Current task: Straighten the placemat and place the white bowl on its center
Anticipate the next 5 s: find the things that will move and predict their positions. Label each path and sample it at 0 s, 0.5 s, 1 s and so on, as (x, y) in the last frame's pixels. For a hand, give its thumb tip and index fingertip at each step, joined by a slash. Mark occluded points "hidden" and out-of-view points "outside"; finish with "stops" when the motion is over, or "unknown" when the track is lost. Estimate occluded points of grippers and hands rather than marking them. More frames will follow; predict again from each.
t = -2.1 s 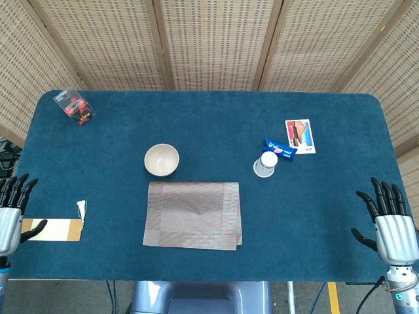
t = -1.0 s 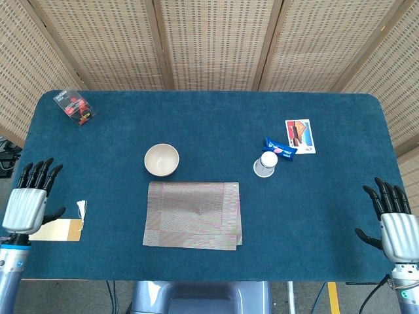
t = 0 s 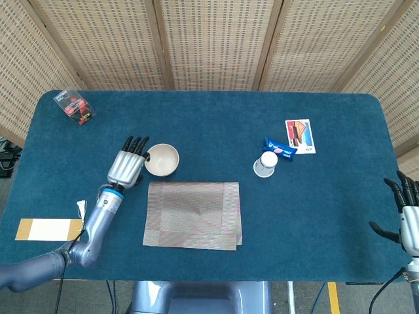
white bowl: (162, 160) (163, 159) (164, 158) (147, 152) (113, 149) (94, 157) (91, 160) stops
left robot hand: (143, 176)/(149, 159) (152, 175)/(157, 164) (156, 170)/(158, 165) (137, 165)/(140, 159) (104, 164)/(106, 159) (89, 182)/(93, 157) (102, 201)/(111, 166) (126, 219)/(141, 189) (144, 242)/(161, 215) (142, 245)/(161, 222) (147, 243)/(164, 222)
right robot hand: (371, 223)/(384, 179) (371, 223)/(385, 179) (369, 224)/(383, 180) (368, 225)/(382, 181) (366, 227)/(379, 183) (363, 228)/(375, 184) stops

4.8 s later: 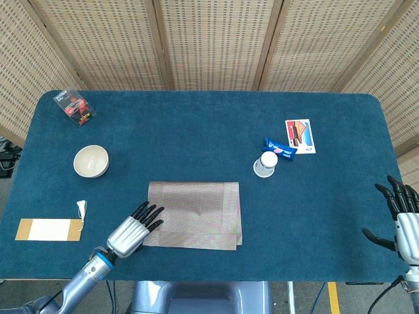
woven beige placemat: (193, 215) (196, 212) (196, 212) (196, 212) (196, 211) (196, 211) (194, 206) (189, 189) (187, 182) stops
left robot hand: (145, 244)/(163, 221) (151, 242)/(166, 224) (155, 239)/(164, 228) (153, 235)/(158, 227) (152, 234)/(157, 226) (150, 212)/(155, 203) (144, 166)/(148, 157) (139, 142)/(135, 113) (126, 148)/(121, 105) (99, 181)/(95, 136) (67, 217)/(61, 174)
right robot hand: (363, 230)/(376, 185) (363, 230)/(376, 185) (363, 230)/(376, 185) (363, 230)/(376, 185) (363, 230)/(376, 185) (365, 230)/(380, 185) (371, 226)/(386, 181) (374, 224)/(390, 179) (371, 224)/(386, 180) (366, 225)/(378, 181) (348, 224)/(353, 183)

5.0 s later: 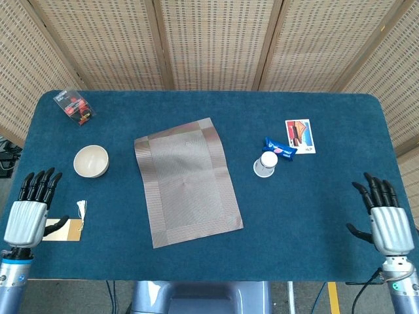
left robot hand: (67, 217)/(61, 174) (60, 220)/(50, 177) (60, 222)/(50, 178) (60, 222)/(51, 177) (60, 221)/(50, 177) (60, 220)/(51, 176) (62, 222)/(53, 177) stops
right robot hand: (348, 224)/(353, 183) (278, 228)/(268, 194) (251, 232)/(237, 198) (250, 233)/(237, 198) (245, 232)/(234, 196) (241, 232)/(228, 196) (232, 224)/(224, 196) (232, 225)/(229, 210) (231, 220)/(230, 212) (231, 219)/(231, 213) (233, 220)/(232, 215)

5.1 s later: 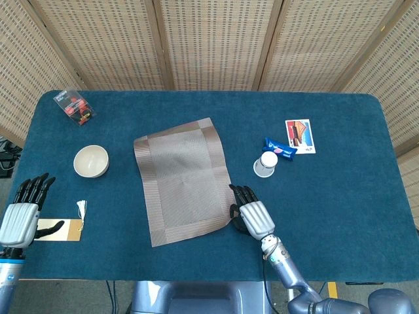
woven beige placemat: (186, 182) (200, 189) (230, 199) (251, 200) (264, 199) stops
white paper cup: (266, 164) (266, 164) (271, 162) (282, 157) (288, 154) stops
blue snack packet: (280, 149) (280, 149) (280, 148) (282, 144) (282, 140) stops
left robot hand: (63, 222)/(54, 178) (63, 222)/(55, 178) (65, 223)/(57, 179) (66, 224)/(59, 180) (67, 224)/(61, 181) (69, 223)/(63, 180) (84, 213)/(83, 169) (124, 200)/(135, 159) (159, 196)/(178, 161) (176, 197)/(196, 167) (188, 199)/(206, 174)
right robot hand: (233, 220)/(232, 215) (260, 215)/(257, 210) (298, 209)/(296, 202) (321, 199)/(318, 190) (334, 190)/(332, 179) (345, 193)/(355, 163) (358, 203)/(380, 159) (363, 208)/(390, 162) (366, 208)/(396, 160) (370, 206)/(401, 159) (370, 206)/(402, 158)

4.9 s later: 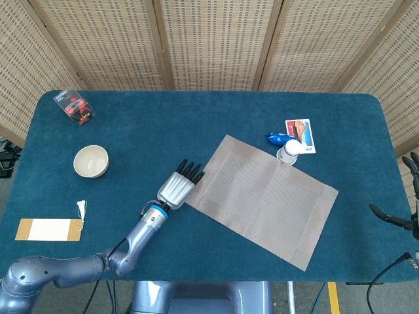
woven beige placemat: (263, 201) (265, 200) (260, 202) (247, 201) (226, 202) (207, 212) (200, 216) stops
left robot hand: (185, 199)/(204, 173) (197, 199)/(212, 180) (202, 195)/(209, 185) (190, 188)/(196, 180) (166, 193)/(172, 184) (152, 220)/(158, 212) (138, 244)/(162, 213) (113, 222)/(129, 184) (85, 202)/(92, 166) (69, 197)/(72, 166) (76, 188)/(79, 163)
right robot hand: (371, 205)/(403, 158) (369, 206)/(401, 158) (368, 207)/(398, 159) (367, 209)/(395, 162) (361, 212)/(387, 165) (356, 214)/(379, 167) (351, 215)/(371, 170) (347, 218)/(366, 171) (344, 219)/(362, 173) (342, 220)/(357, 174) (340, 220)/(355, 175)

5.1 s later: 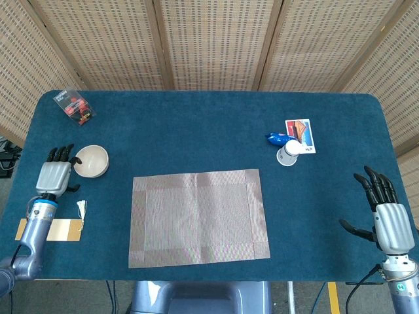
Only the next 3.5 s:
white bowl: (91, 161) (92, 160) (94, 157) (105, 152) (138, 159) (188, 185) (208, 204) (203, 208)
left robot hand: (79, 186)/(81, 162) (88, 181)/(90, 164) (90, 174)/(93, 164) (97, 169)/(100, 160) (126, 176)/(130, 170) (173, 199)/(177, 194) (189, 214)/(194, 205) (156, 212)/(170, 182)
right robot hand: (340, 220)/(354, 175) (339, 221)/(354, 176) (339, 222)/(354, 176) (340, 223)/(354, 177) (341, 223)/(356, 177) (344, 222)/(361, 176) stops

